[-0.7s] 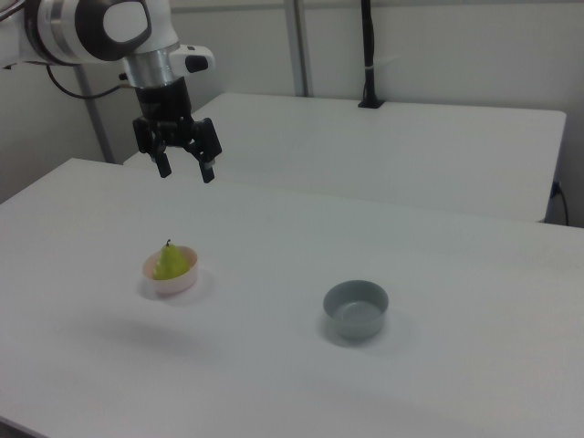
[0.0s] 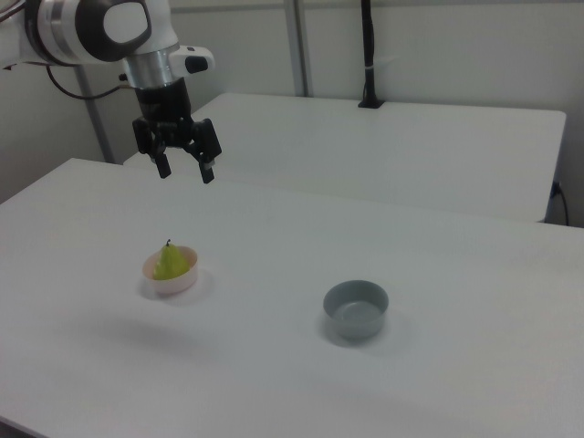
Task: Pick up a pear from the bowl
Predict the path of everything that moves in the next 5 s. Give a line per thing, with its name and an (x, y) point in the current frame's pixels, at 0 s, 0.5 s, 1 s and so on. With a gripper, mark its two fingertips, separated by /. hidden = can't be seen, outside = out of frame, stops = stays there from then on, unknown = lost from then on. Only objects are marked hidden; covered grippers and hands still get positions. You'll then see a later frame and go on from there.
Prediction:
gripper: (209, 182)/(170, 177) (195, 178)/(155, 175) (152, 173)/(111, 173) (158, 202)/(117, 202) (174, 240)/(135, 238) (182, 252)/(144, 251) (189, 260)/(152, 260) (187, 266)/(155, 267) (184, 267)/(158, 268) (184, 267)/(158, 267) (183, 259)/(157, 260)

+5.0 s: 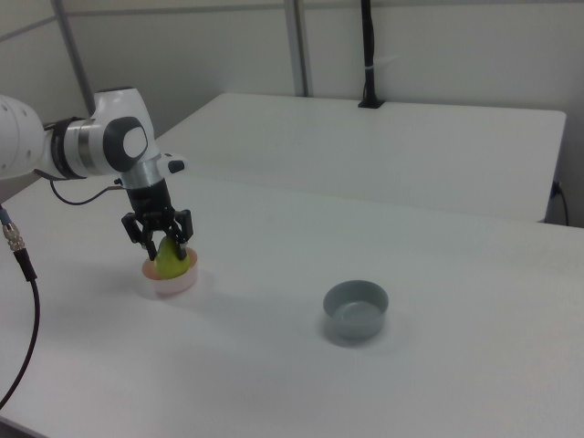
green pear: (171, 259) (166, 236) (179, 225) (218, 232) (246, 244) (254, 267) (259, 284) stops
gripper: (183, 259)/(157, 260) (176, 239)/(150, 240) (183, 222)/(157, 222) (235, 229)/(209, 228) (259, 246)/(233, 244) (269, 275)/(243, 272) (270, 284)/(244, 281) (273, 282)/(241, 279) (273, 263)/(236, 260) (248, 210)/(209, 208) (217, 179)/(177, 175)

